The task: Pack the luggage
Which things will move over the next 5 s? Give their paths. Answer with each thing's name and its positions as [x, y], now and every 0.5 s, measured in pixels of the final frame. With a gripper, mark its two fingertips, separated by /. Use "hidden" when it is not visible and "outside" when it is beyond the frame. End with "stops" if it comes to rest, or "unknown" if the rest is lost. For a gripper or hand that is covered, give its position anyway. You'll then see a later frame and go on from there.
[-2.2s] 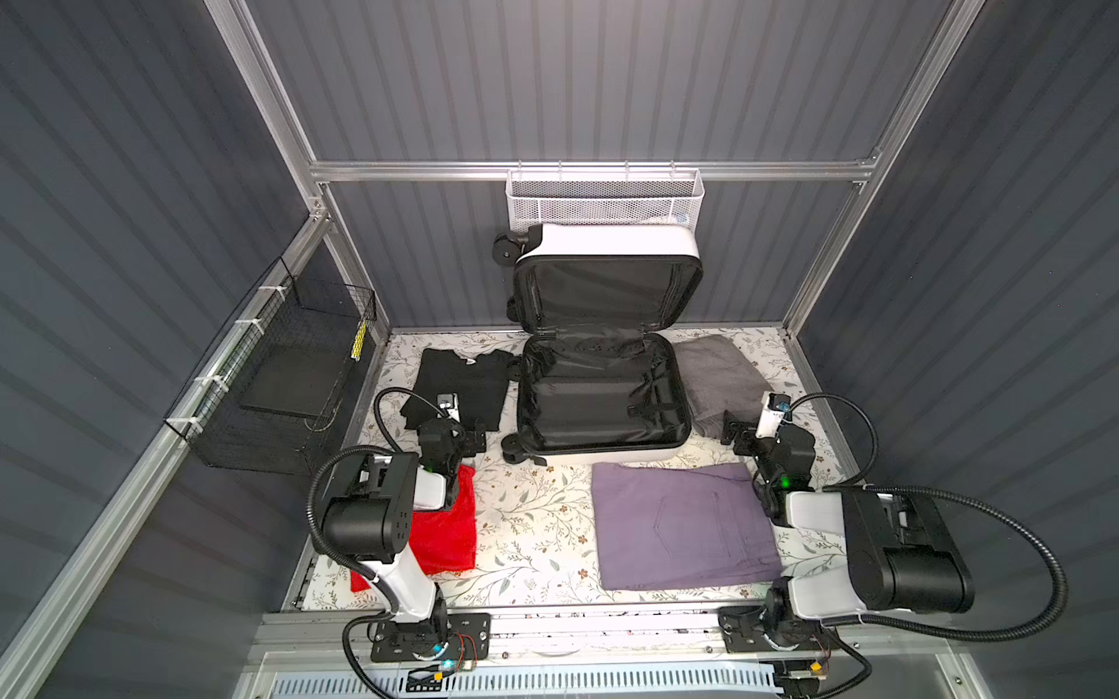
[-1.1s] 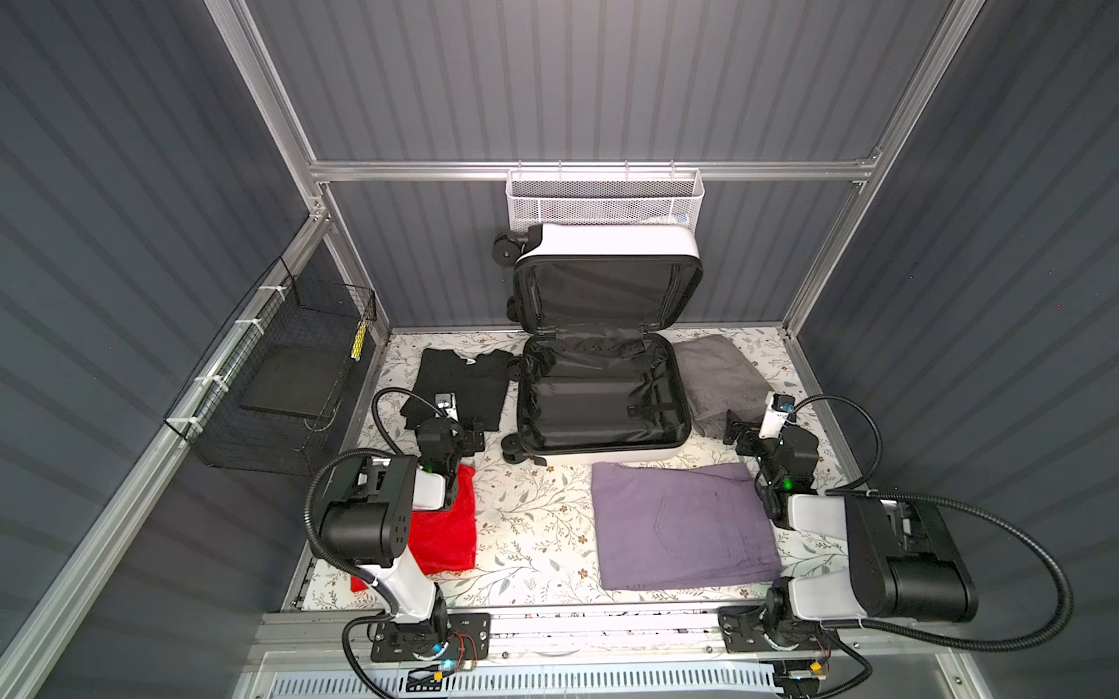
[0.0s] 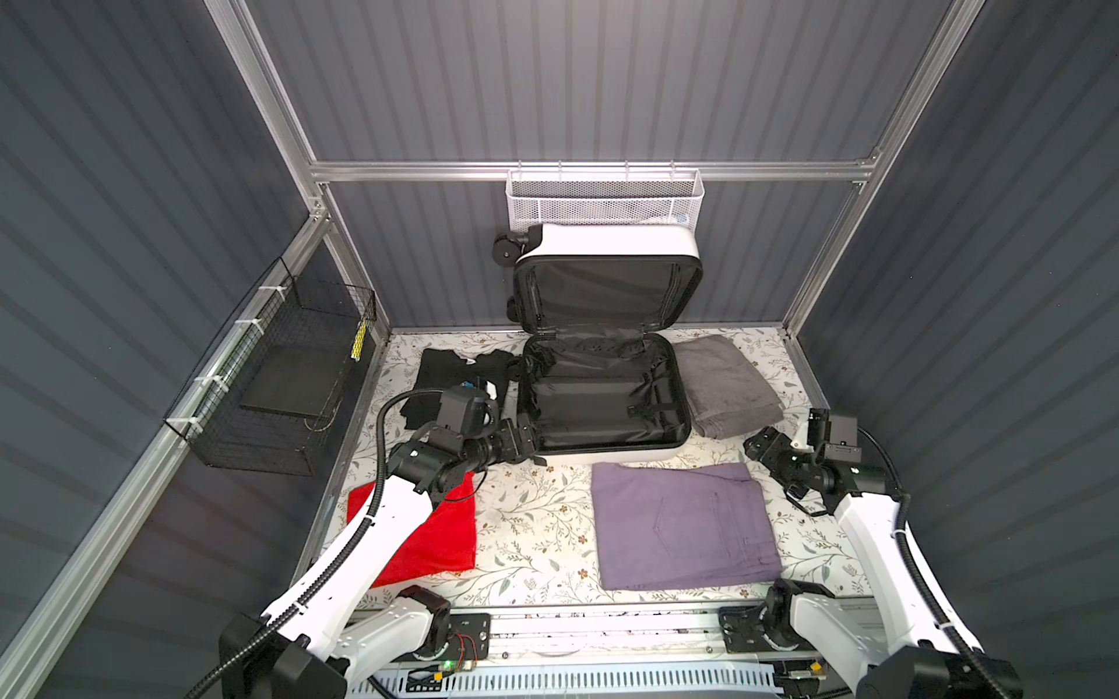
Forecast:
folded purple garment: [684, 526] [684, 526] [684, 526] [684, 526] [684, 526] [684, 526] [691, 522] [671, 472] [645, 411] [621, 379] [600, 391]
robot's left gripper: [499, 443]/[540, 430] [567, 486]/[609, 483] [583, 508]/[619, 510] [591, 511]/[622, 513] [603, 510]/[629, 511] [607, 512]/[622, 512] [623, 506]/[625, 506] [667, 462]/[670, 463] [607, 360]/[609, 360] [551, 355]/[553, 355] [537, 374]/[539, 374]
robot's right gripper: [747, 440]/[775, 464] [753, 465]/[784, 492] [753, 470]/[783, 500] [753, 475]/[784, 509] [745, 473]/[773, 506] [739, 479]/[754, 499] [741, 484]/[743, 486] [759, 454]/[761, 456] [741, 390]/[742, 392] [675, 345]/[676, 347] [654, 362]/[656, 364]

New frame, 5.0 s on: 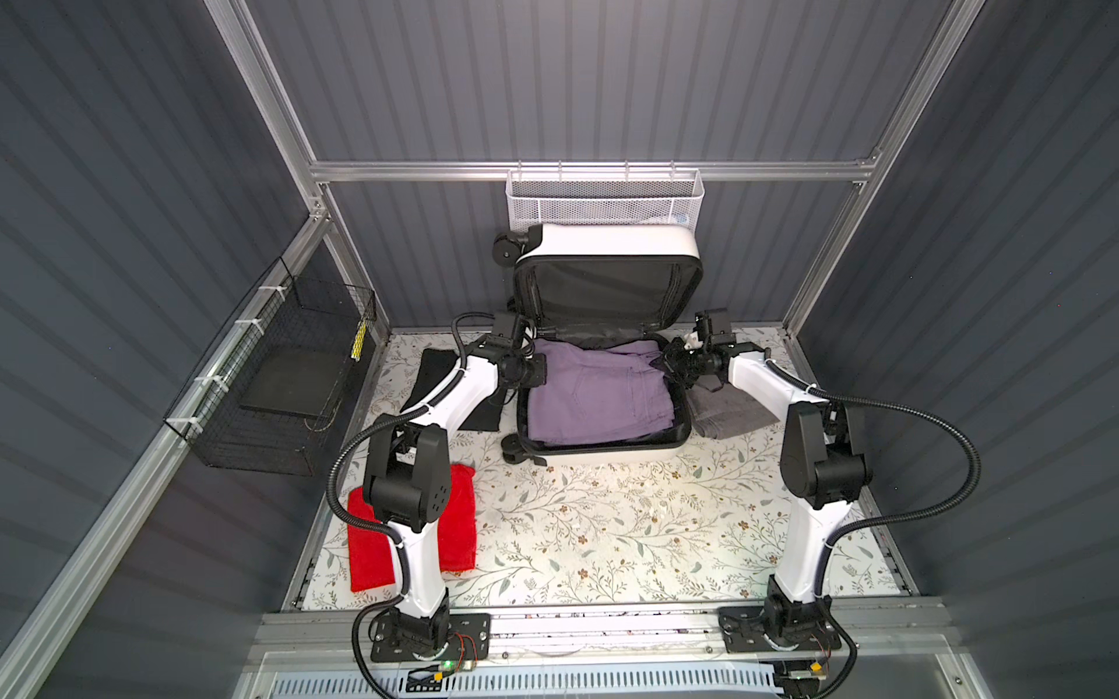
robot's left gripper: [537, 374]/[539, 374] [536, 378]/[538, 378] [515, 356]/[554, 354] [542, 361]/[579, 361] [529, 376]/[567, 374] [541, 377]/[580, 375] [539, 421]/[578, 419] [549, 392]/[587, 390] [529, 325]/[567, 319] [539, 331]/[575, 322] [547, 329]/[583, 320]
robot's right gripper: [654, 362]/[656, 364] [648, 340]/[663, 354] [644, 341]/[661, 350] [620, 373]/[637, 382] [624, 384]/[641, 394] [625, 383]/[642, 394] [628, 376]/[644, 387] [638, 377]/[655, 389] [641, 308]/[657, 321] [622, 386]/[639, 395] [601, 430]/[619, 435]

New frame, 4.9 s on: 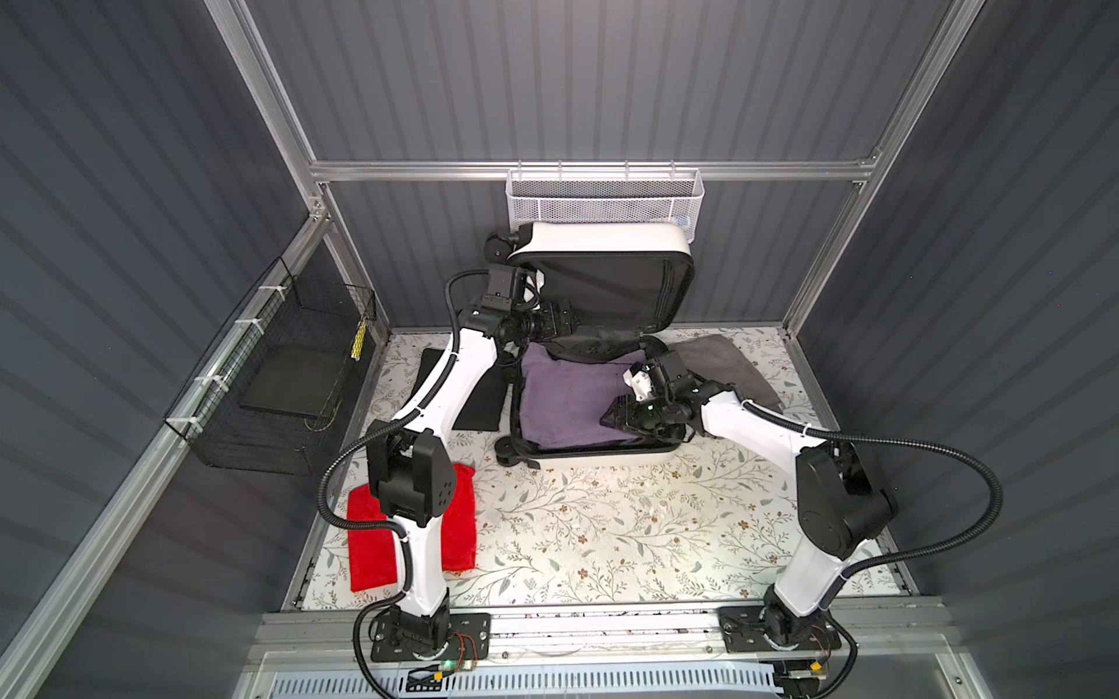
robot's left gripper: [544, 329]/[580, 319] [552, 334]/[588, 325] [551, 335]/[588, 326] [539, 357]/[577, 349] [526, 384]/[565, 377] [513, 385]/[553, 377] [455, 365]/[496, 351] [446, 353]/[486, 338] [438, 344]/[478, 328] stops
robot's right gripper: [601, 420]/[619, 425] [604, 452]/[621, 455] [607, 417]/[627, 422] [668, 335]/[683, 343] [685, 322]/[694, 327] [656, 368]/[672, 374] [551, 469]/[571, 466] [478, 520]/[501, 514] [465, 527]/[490, 524] [455, 523]/[480, 521] [451, 523]/[465, 522]

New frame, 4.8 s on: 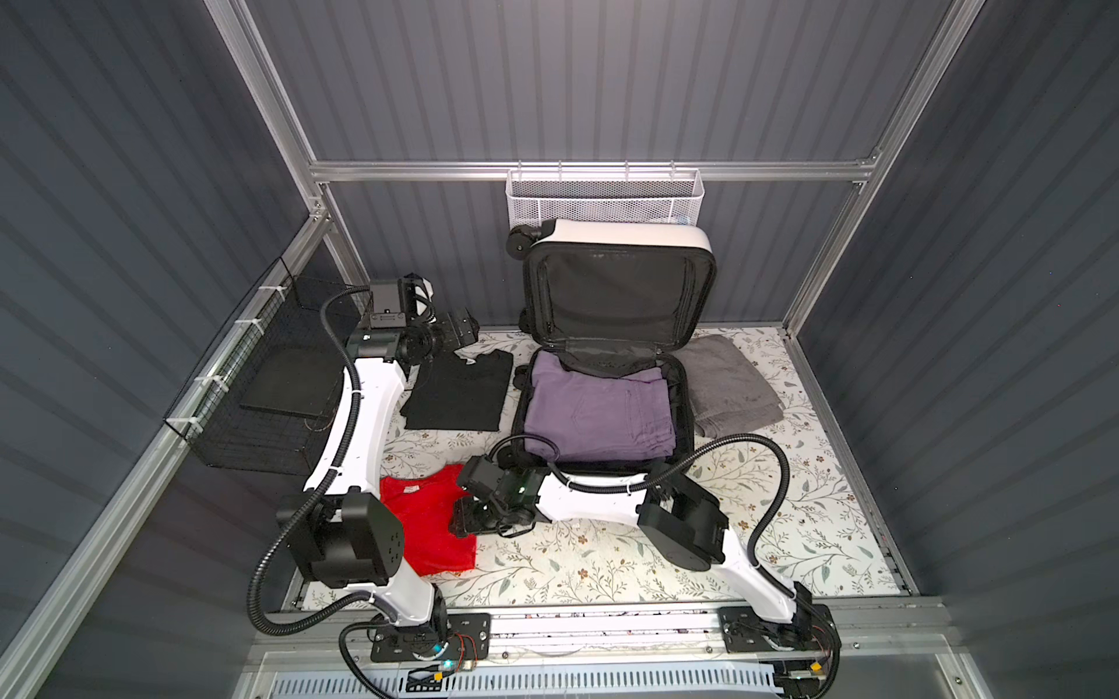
folded red T-shirt: [413, 526] [413, 524] [459, 485] [498, 447] [533, 407] [557, 373] [568, 354] [577, 346] [584, 353] [591, 358] [589, 374]
robot's left gripper: [435, 342]/[475, 326] [438, 338]/[477, 321] [442, 338]/[479, 320] [455, 366]/[488, 346] [471, 399]/[499, 376] [491, 399]/[506, 369] [515, 403]/[517, 367] [540, 405]/[536, 367] [540, 396]/[536, 370] [542, 385]/[542, 383] [536, 357]/[536, 355]
robot's right gripper: [451, 524]/[474, 523] [457, 521]/[457, 521] [464, 465]/[465, 465] [509, 424]/[510, 423] [538, 378]/[538, 378] [565, 342]/[565, 342] [580, 316]/[580, 317] [584, 319]/[585, 320] [589, 323]/[590, 323] [605, 340]/[606, 340] [605, 348]/[605, 348]

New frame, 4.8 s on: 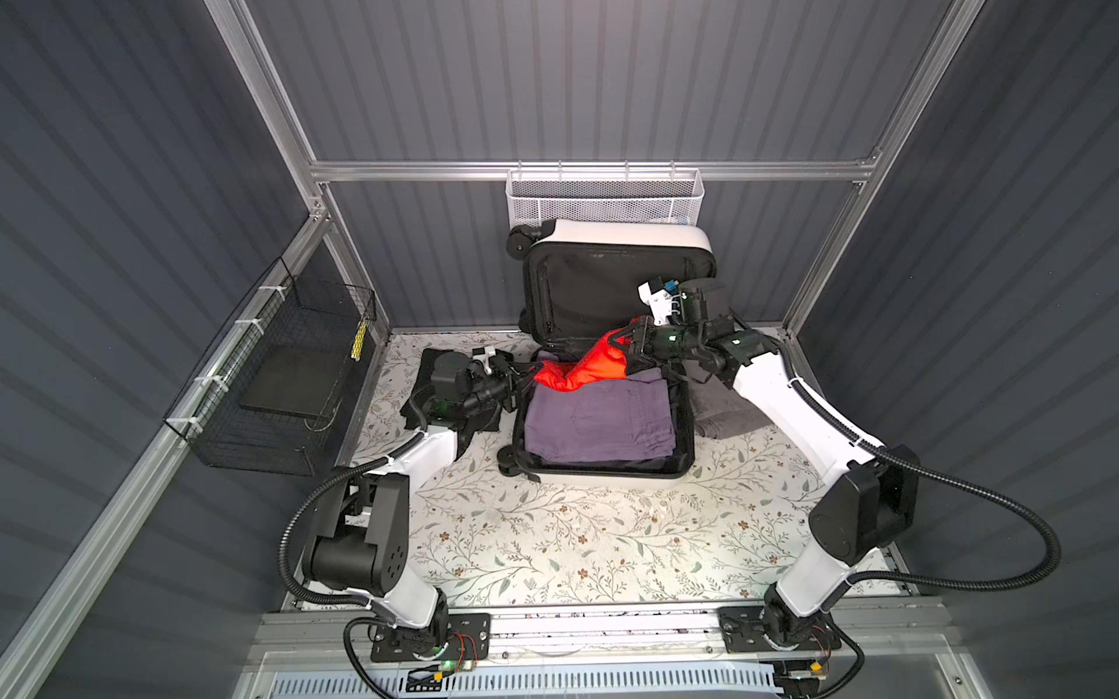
folded red T-shirt: [591, 363] [586, 391] [586, 411] [589, 421] stops
robot's left gripper: [540, 366]/[540, 364] [538, 376]/[538, 375] [532, 406]/[541, 375] [529, 392]/[545, 364] [558, 394]/[579, 369] [558, 407]/[579, 383] [563, 393]/[586, 371] [525, 368]/[553, 348] [476, 421]/[504, 393] [471, 436]/[486, 408] [464, 440]/[473, 414]
robot's right gripper: [609, 341]/[609, 342] [615, 380]/[616, 380] [627, 406]/[627, 406] [642, 394]/[654, 398] [616, 406]/[627, 411] [634, 402]/[646, 409] [614, 400]/[626, 405] [621, 404]/[632, 411] [620, 370]/[643, 380] [624, 376]/[640, 391] [616, 387]/[628, 400]

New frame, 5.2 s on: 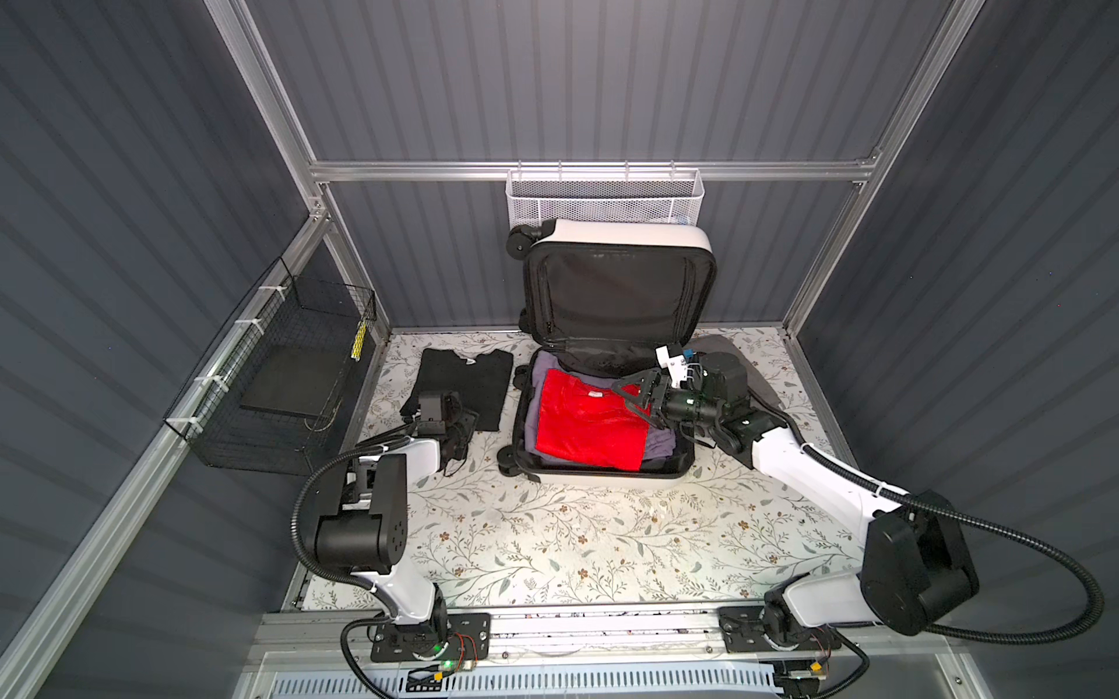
folded black T-shirt: [458, 391] [458, 391] [457, 396] [450, 418] [442, 447] stops
robot's left gripper: [463, 438]/[471, 413] [466, 426]/[469, 409] [463, 420]/[464, 418] [448, 441]/[448, 440] [444, 476]/[444, 474] [445, 482]/[445, 480] [446, 481]/[446, 479] [447, 480]/[447, 478] [448, 477]/[448, 475] [448, 477]/[448, 475] [446, 480]/[446, 448]
robot's right gripper: [613, 389]/[625, 402] [614, 388]/[625, 401] [588, 410]/[600, 420] [546, 443]/[561, 450] [502, 481]/[521, 487] [477, 478]/[498, 486] [469, 479]/[493, 489] [462, 474]/[486, 483] [465, 477]/[489, 487] [465, 475]/[480, 482] [474, 460]/[475, 460]

